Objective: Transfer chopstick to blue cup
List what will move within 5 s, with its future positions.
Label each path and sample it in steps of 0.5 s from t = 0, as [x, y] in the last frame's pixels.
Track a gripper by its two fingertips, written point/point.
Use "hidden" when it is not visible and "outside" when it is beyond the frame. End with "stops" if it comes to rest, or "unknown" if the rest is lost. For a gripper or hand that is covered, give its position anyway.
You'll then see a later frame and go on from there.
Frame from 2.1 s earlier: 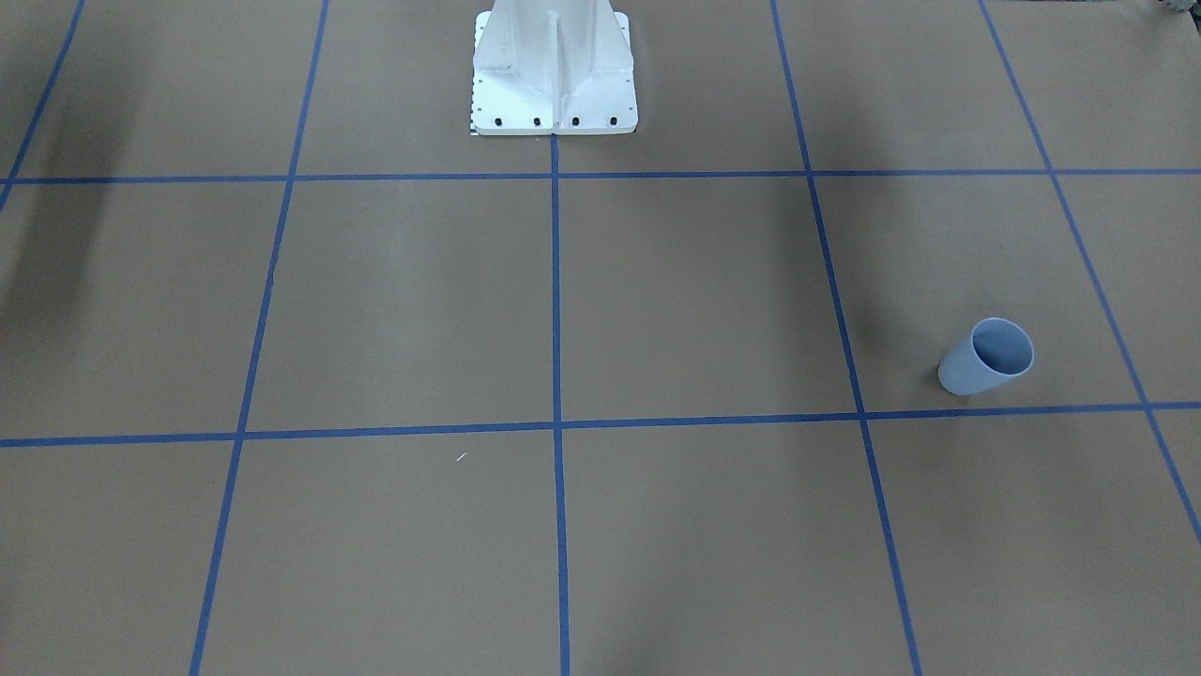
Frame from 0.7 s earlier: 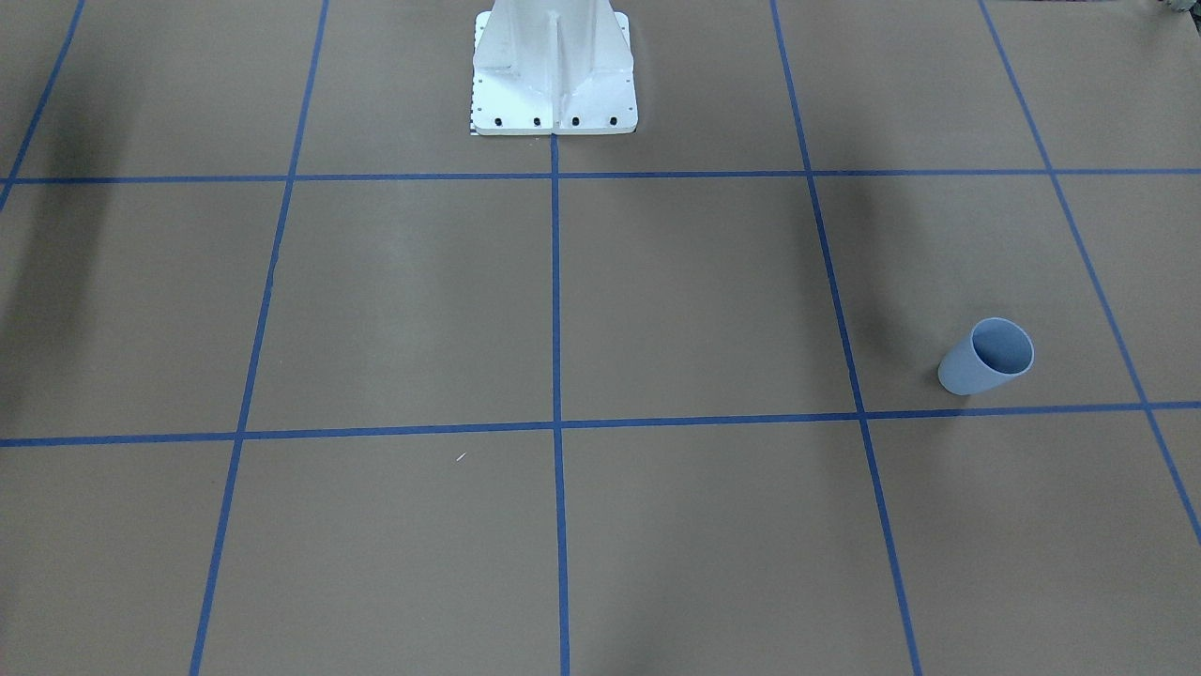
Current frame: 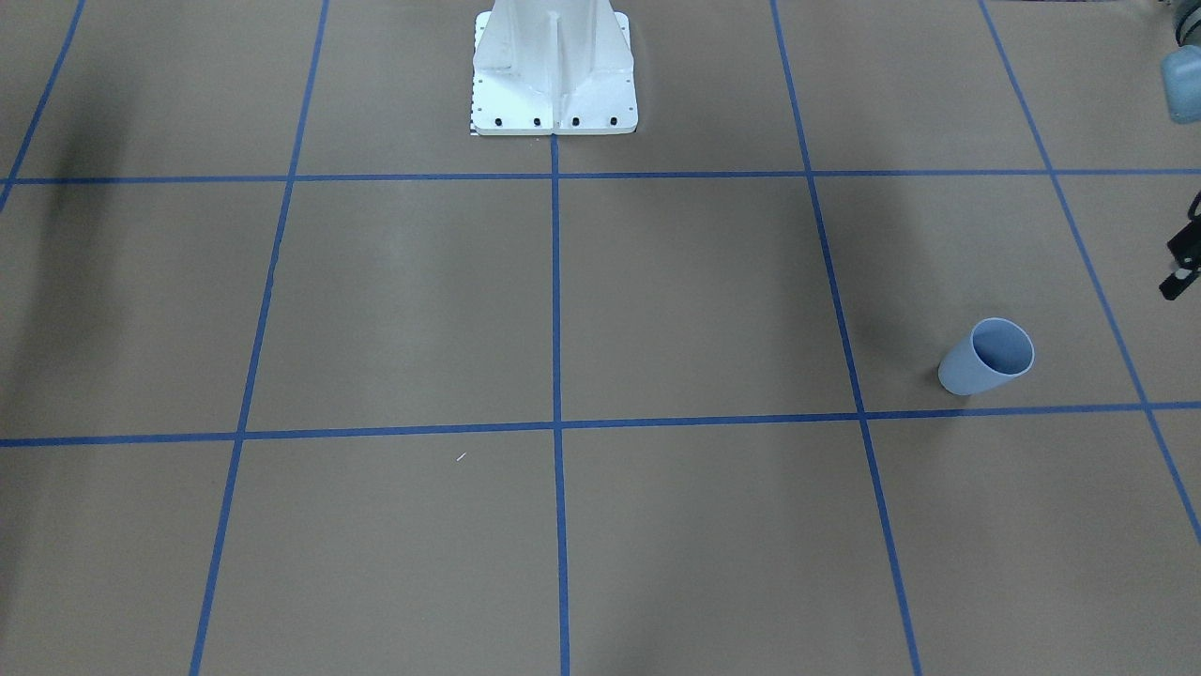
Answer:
blue cup: [985, 357] [985, 357] [985, 357] [977, 352] [965, 344] [891, 337] [742, 327] [615, 308] [560, 299] stops
robot's left gripper: outside/[1168, 295] [1112, 339]/[1041, 331] [1077, 363]/[1011, 358] [1033, 374]/[984, 367] [991, 367]/[988, 367] [938, 352]/[934, 351] [743, 333]/[740, 333] [613, 304]/[609, 304] [589, 301]/[586, 301] [592, 295]/[575, 295] [632, 293]/[563, 288]
robot's right gripper: outside outside [4, 273]/outside stops

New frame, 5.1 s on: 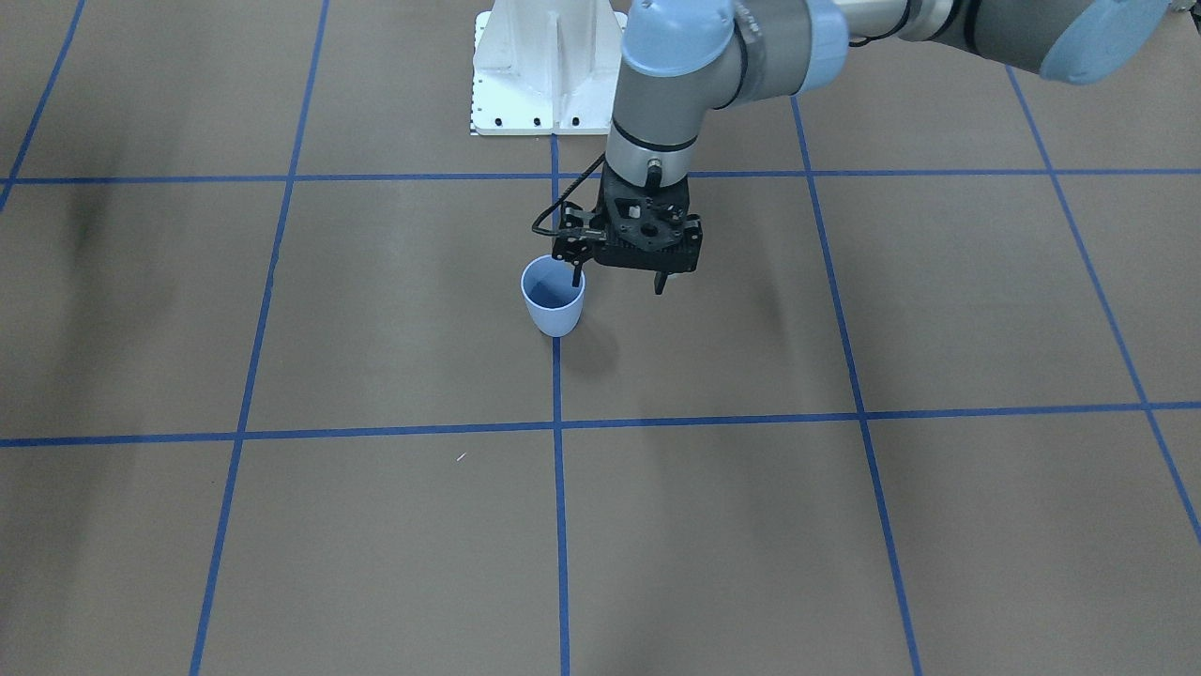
robot's left gripper: [654, 290]/[581, 282] [869, 314]/[788, 296] outside/[1169, 317] outside outside outside outside stops
robot's right gripper: [9, 274]/outside [9, 273]/outside outside outside outside outside outside outside outside outside outside

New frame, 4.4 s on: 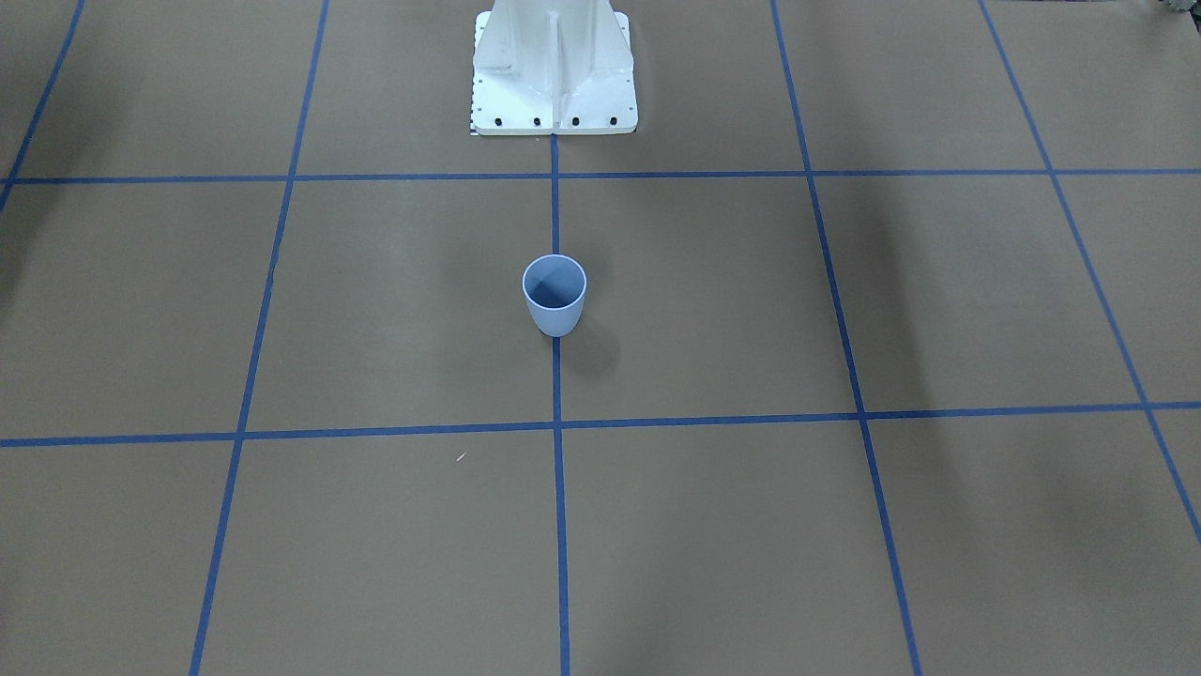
pink chopstick: hidden hidden hidden hidden hidden hidden [274, 276] [403, 259] [493, 246] [514, 272] [535, 299]
robot's right gripper: outside outside outside outside outside outside [184, 269]/[175, 271] [426, 236]/[417, 236] [501, 237]/[492, 235] [528, 253]/[520, 252] [547, 252]/[534, 250]

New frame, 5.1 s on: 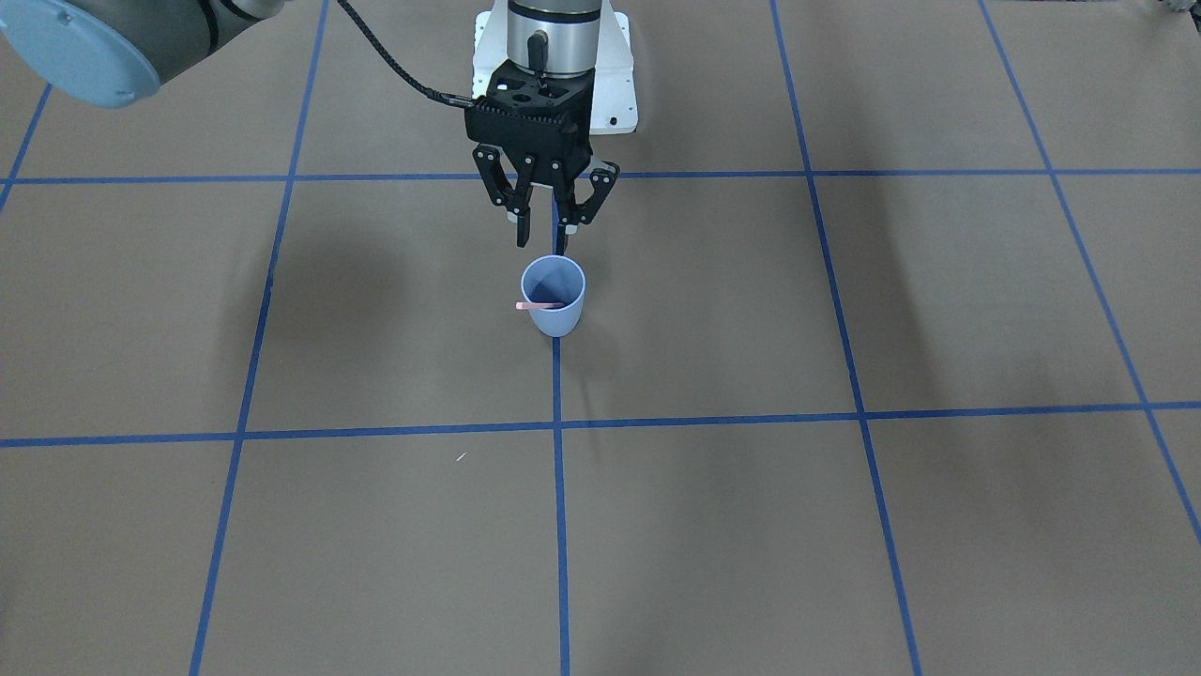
robot's right gripper: [560, 252]/[530, 246] [582, 249]/[501, 233] [429, 317]/[334, 308] [128, 362]/[27, 374] outside outside outside stops

